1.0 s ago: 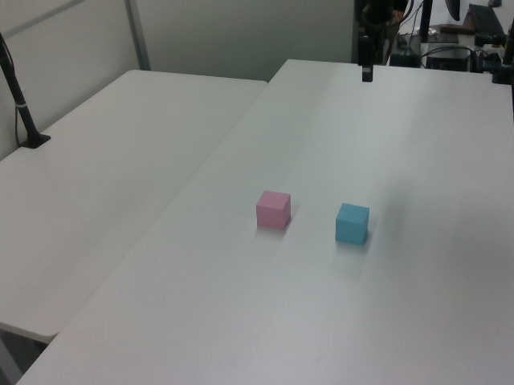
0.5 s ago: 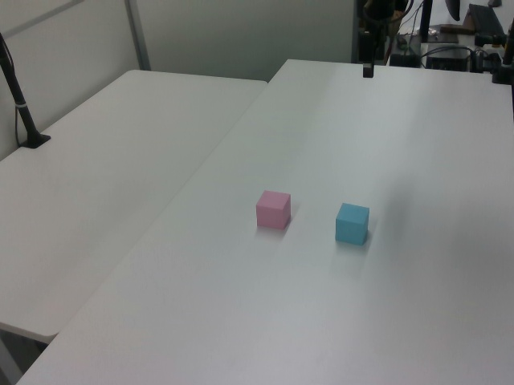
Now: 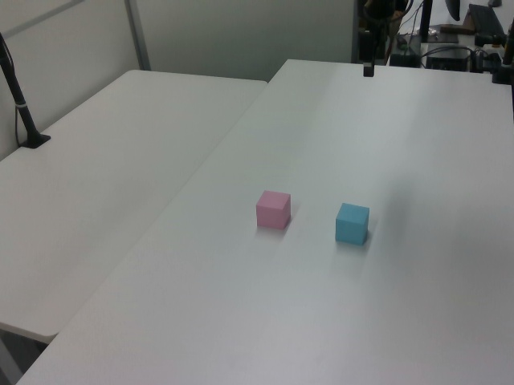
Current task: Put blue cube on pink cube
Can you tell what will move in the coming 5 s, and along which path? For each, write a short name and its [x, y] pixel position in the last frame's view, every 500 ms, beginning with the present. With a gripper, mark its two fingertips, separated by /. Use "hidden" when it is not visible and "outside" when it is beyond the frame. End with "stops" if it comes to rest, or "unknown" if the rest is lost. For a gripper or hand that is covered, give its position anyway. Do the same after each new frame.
blue cube: [353, 224] [353, 224] [353, 224] [353, 224] [353, 224] [353, 224] [353, 224] [353, 224] [353, 224] [351, 216] [359, 179]
gripper: [380, 60]/[369, 77] [380, 60]/[370, 76] [380, 60]/[370, 76] [379, 62]/[369, 78] [371, 81]/[363, 99] [371, 121]/[365, 142] [362, 159]/[359, 182] [360, 189]/[357, 214] [358, 211]/[354, 237] [354, 219]/[351, 236] [365, 165]/[363, 180]

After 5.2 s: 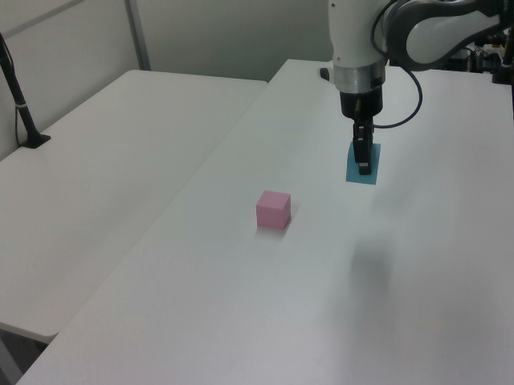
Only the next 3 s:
blue cube: [363, 163] [349, 161] [305, 161] [277, 175] [273, 179] [269, 190] [268, 192]
gripper: [367, 159]/[365, 174] [360, 154]/[357, 168] [305, 156]/[299, 168] [282, 172]/[275, 184] [280, 175]/[273, 188] [276, 187]/[268, 202] [278, 179]/[266, 201]

